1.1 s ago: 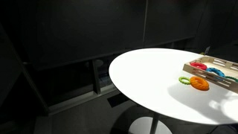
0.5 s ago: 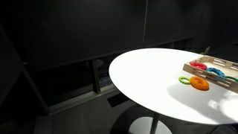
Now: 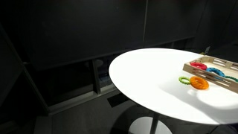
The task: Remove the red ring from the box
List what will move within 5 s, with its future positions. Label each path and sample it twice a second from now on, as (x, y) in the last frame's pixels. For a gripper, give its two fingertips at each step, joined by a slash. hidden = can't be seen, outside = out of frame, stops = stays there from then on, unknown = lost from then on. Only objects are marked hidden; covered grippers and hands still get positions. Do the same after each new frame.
gripper: outside outside (234, 34)/(219, 36) (224, 44)/(208, 45) (221, 49)/(205, 50) (218, 48)/(202, 49) (214, 52)/(199, 53) (215, 58)/(200, 59) (214, 62)/(199, 63) (216, 64)/(200, 65) (212, 68)/(201, 69)

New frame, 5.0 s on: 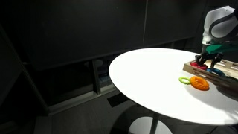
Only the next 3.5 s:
red ring: (199, 66) (201, 63) (199, 58) (195, 59) (188, 68) (184, 73) stops
gripper: (212, 68)/(201, 69) (210, 65)/(204, 65) (207, 59)/(202, 59) (202, 60)/(197, 60) (194, 65)/(190, 66) (196, 69)/(186, 70) (202, 65)/(188, 67) (216, 59)/(201, 61)

